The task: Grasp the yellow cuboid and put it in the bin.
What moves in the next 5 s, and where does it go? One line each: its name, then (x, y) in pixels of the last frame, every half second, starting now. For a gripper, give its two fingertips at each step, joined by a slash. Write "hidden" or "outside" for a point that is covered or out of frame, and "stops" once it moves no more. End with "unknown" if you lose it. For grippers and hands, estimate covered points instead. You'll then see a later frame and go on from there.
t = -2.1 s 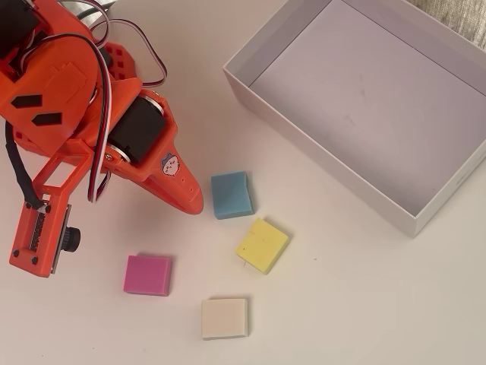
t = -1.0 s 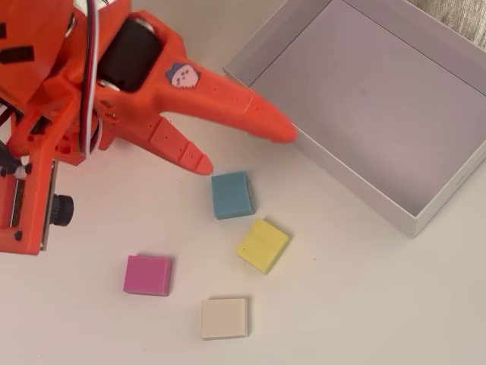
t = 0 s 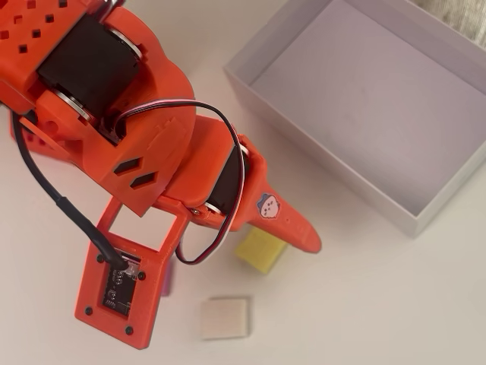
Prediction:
yellow cuboid: (262, 246) (262, 246) (262, 246) (258, 244) (251, 243) (250, 241) (256, 247) (349, 143) (355, 28) (350, 32) hidden
gripper: (235, 223)/(304, 253) (226, 224)/(292, 257) (225, 234)/(288, 269) (236, 234)/(295, 265) (230, 229)/(265, 247) (234, 238)/(258, 251) (241, 254)/(259, 264) (338, 165)/(356, 158) (348, 4)/outside (335, 39)/outside (332, 181)/(407, 118)

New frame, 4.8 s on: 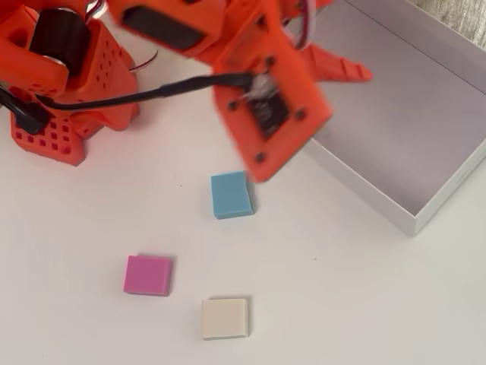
gripper: (370, 69)/outside (216, 271)/(261, 266) (180, 232)/(207, 245) (175, 227)/(175, 227) stops

